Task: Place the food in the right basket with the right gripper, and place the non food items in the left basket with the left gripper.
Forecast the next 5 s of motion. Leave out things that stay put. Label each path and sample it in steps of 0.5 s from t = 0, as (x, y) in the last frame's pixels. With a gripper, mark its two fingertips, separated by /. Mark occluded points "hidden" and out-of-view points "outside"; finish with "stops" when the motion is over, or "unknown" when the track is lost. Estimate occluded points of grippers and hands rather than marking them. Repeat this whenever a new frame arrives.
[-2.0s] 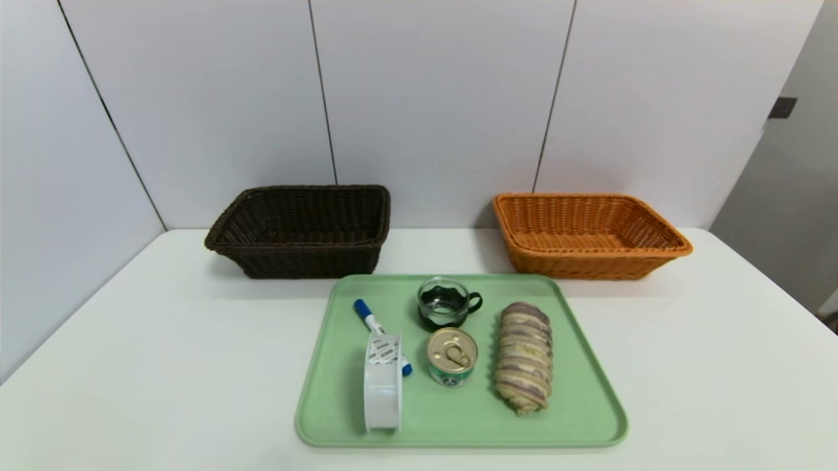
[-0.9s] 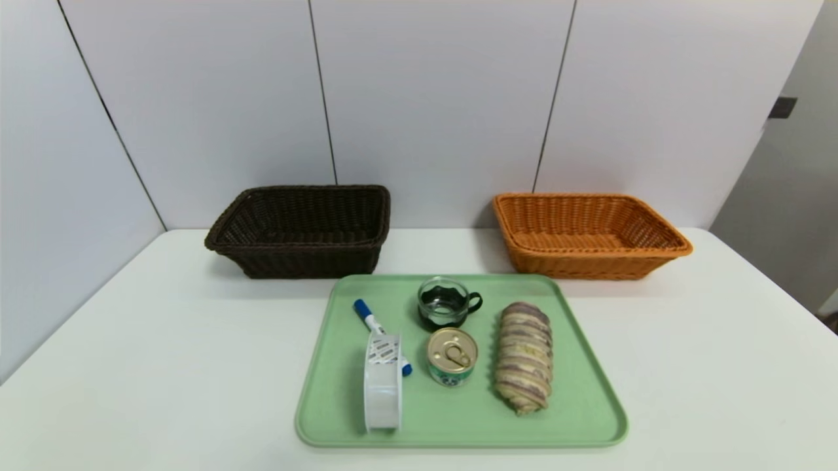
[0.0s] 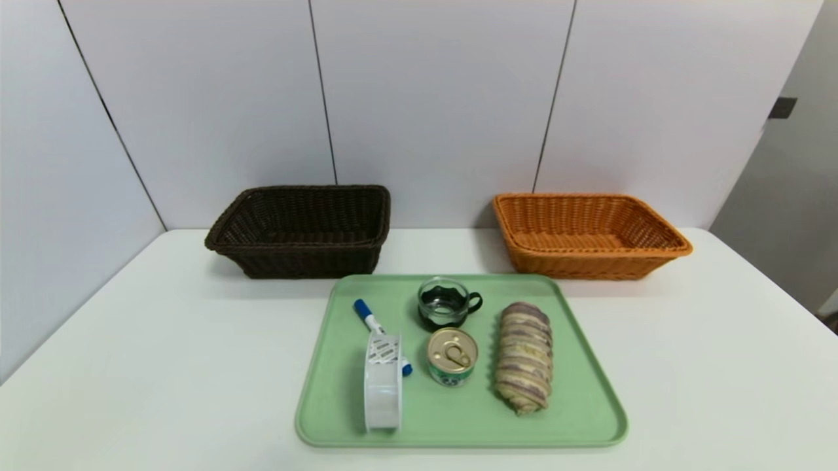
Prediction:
robot's left gripper: outside outside outside/(69, 306) (86, 281)/(160, 273) (173, 288)/(237, 296) (226, 282)/(289, 296) (289, 300)/(361, 319) (332, 305)/(410, 324) (332, 322)/(414, 336) (339, 342)/(421, 354) (343, 362)/(421, 374)
robot's right gripper: outside outside (803, 284)/outside (738, 281)/(814, 267) (708, 279)/(764, 262) (672, 255)/(721, 236) (650, 266)/(698, 246) (639, 278)/(688, 259) (638, 281)/(687, 263) (638, 283)/(687, 265) (639, 290)/(688, 272)

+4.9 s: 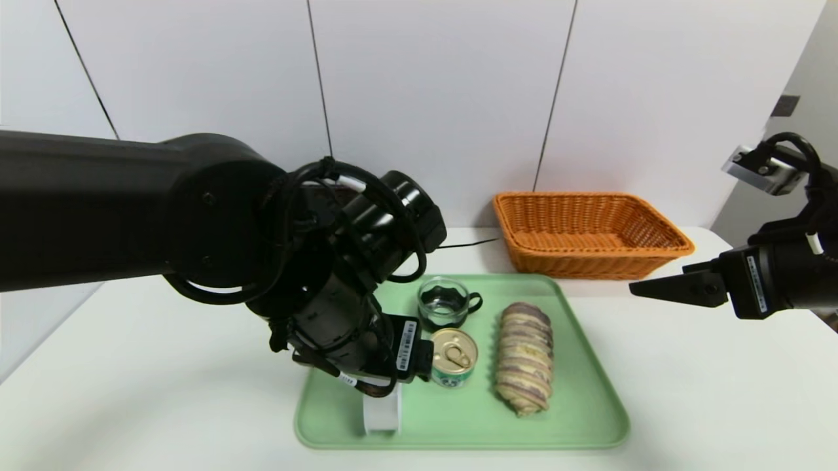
white plastic spool: (382, 383) (382, 383) (375, 381) (350, 334) (291, 236) (252, 183) (252, 204) (257, 224) (257, 224) (258, 224) hidden
robot's left gripper: (344, 359)/(424, 372) (351, 365)/(410, 375) (365, 366)/(390, 370) (335, 320)/(362, 324) (273, 201)/(298, 203) (239, 179)/(259, 180) (236, 192)/(254, 192) (229, 203)/(269, 204) (208, 158)/(265, 158) (240, 154)/(312, 152) (289, 228)/(371, 234)
robot's right gripper: (638, 290)/(687, 272) (640, 292)/(689, 273) (643, 294)/(691, 276) (643, 297)/(692, 278) (644, 298)/(693, 279) (645, 301)/(694, 282) (645, 306)/(694, 286) (646, 306)/(694, 285) (648, 312)/(697, 292) stops

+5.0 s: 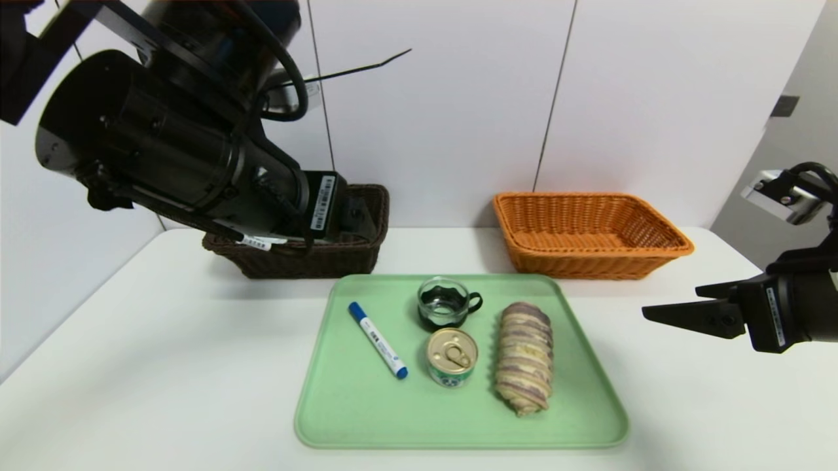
blue and white marker: (377, 340) (377, 340) (377, 340) (377, 340) (377, 340) (375, 342) (365, 347) (334, 294) (300, 223) (295, 192) (306, 194)
robot's left gripper: (289, 228)/(371, 234) (310, 291)/(392, 287) (327, 315)/(401, 315) (335, 327)/(402, 328) (334, 334)/(398, 334) (349, 338)/(384, 338) (364, 336)/(369, 336) (342, 283)/(348, 283) (293, 207)/(298, 209) (301, 185)/(305, 189) (314, 195)/(317, 198)

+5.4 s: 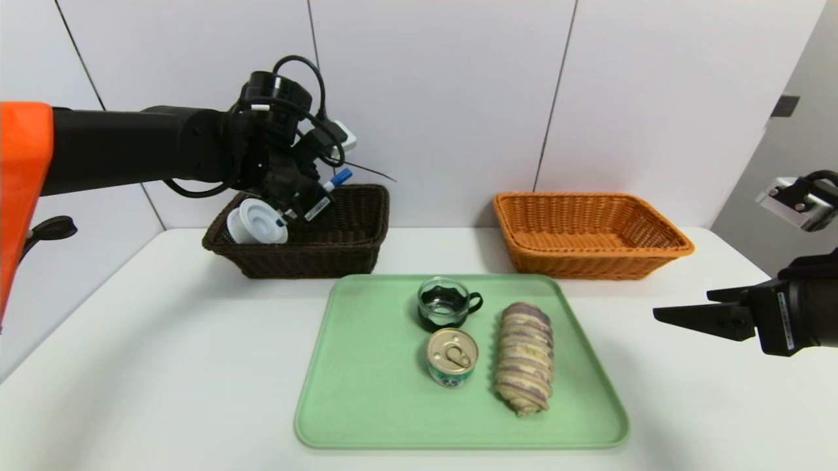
blue and white marker: (313, 199) (314, 213) (316, 227) (317, 237) (317, 237) (317, 237) (317, 237) (317, 237) hidden hidden hidden
robot's left gripper: (318, 194)/(321, 197) (315, 194)/(326, 206) (298, 162)/(329, 188) (293, 170)/(344, 190) (336, 230)/(405, 238) (357, 258)/(426, 262) (367, 279)/(434, 282) (373, 295)/(437, 297) (377, 297)/(438, 298) stops
robot's right gripper: (661, 315)/(711, 297) (661, 316)/(710, 298) (662, 317)/(712, 299) (662, 321)/(712, 303) (662, 324)/(711, 306) (664, 327)/(714, 309) (664, 327)/(714, 309) (665, 331)/(715, 312) stops

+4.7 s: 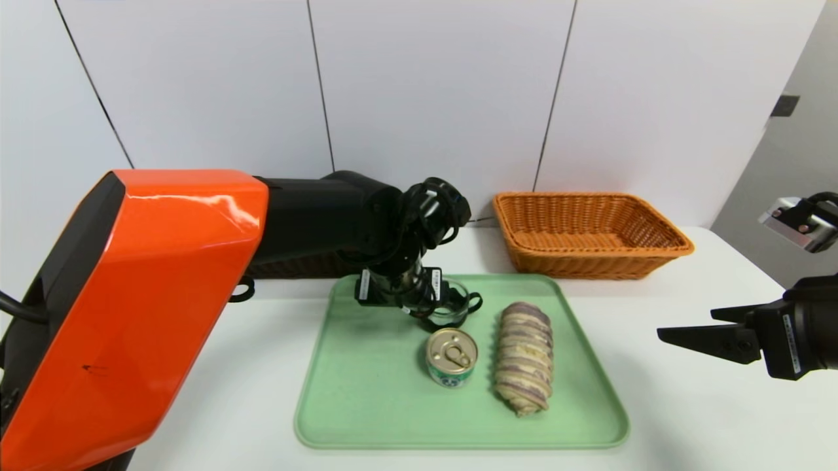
glass cup with black handle: (446, 304) (444, 302) (431, 300) (426, 281) (407, 217) (334, 173) (308, 194) (314, 217) (318, 234) stops
robot's left gripper: (376, 299)/(435, 300) (389, 299)/(424, 300) (405, 300)/(409, 300) (402, 281)/(405, 282) (379, 209)/(383, 209) (302, 167)/(306, 167) (289, 195)/(292, 196) (284, 215)/(307, 216) (265, 196)/(308, 197) (216, 193)/(280, 184) (188, 245)/(271, 235)
robot's right gripper: (665, 336)/(714, 316) (665, 335)/(714, 315) (665, 335)/(714, 315) (665, 336)/(715, 316) (665, 332)/(714, 312) (665, 332)/(714, 311) (665, 332)/(714, 312) (665, 332)/(715, 312) (666, 332)/(715, 311) (663, 314)/(712, 293) (614, 297)/(657, 267)

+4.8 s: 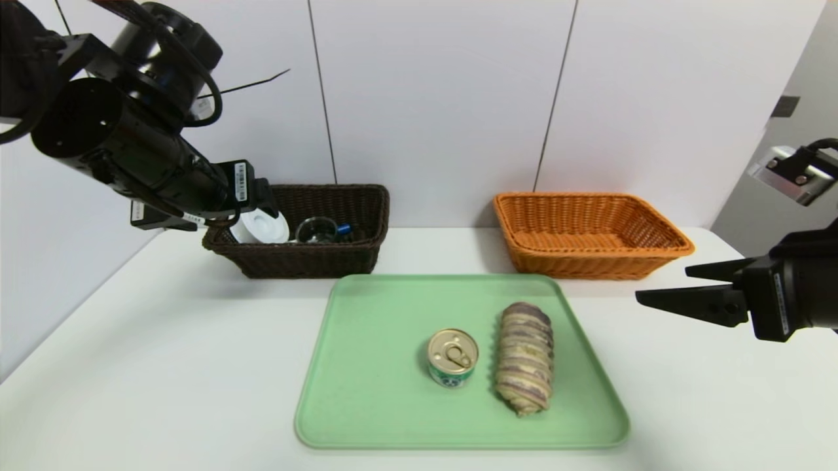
small pull-tab food can: (452, 357) (452, 357) (452, 357) (452, 357) (452, 357) (452, 357) (452, 357) (452, 357) (452, 357) (455, 347) (462, 325)
robot's left gripper: (198, 225)/(273, 212) (175, 282)/(265, 288) (141, 302)/(235, 320) (134, 302)/(228, 319) (133, 301)/(227, 318) (133, 300)/(227, 317) (133, 300)/(227, 317) (135, 301)/(229, 317) (136, 302)/(230, 318) (141, 297)/(234, 312) (141, 297)/(234, 312)
robot's right gripper: (644, 299)/(689, 274) (560, 305)/(599, 268) (466, 299)/(508, 257) (436, 317)/(481, 271) (429, 355)/(470, 304) (435, 376)/(473, 320) (431, 384)/(467, 328) (434, 389)/(470, 333) (439, 384)/(467, 339) (443, 380)/(465, 344) (447, 356)/(471, 322)

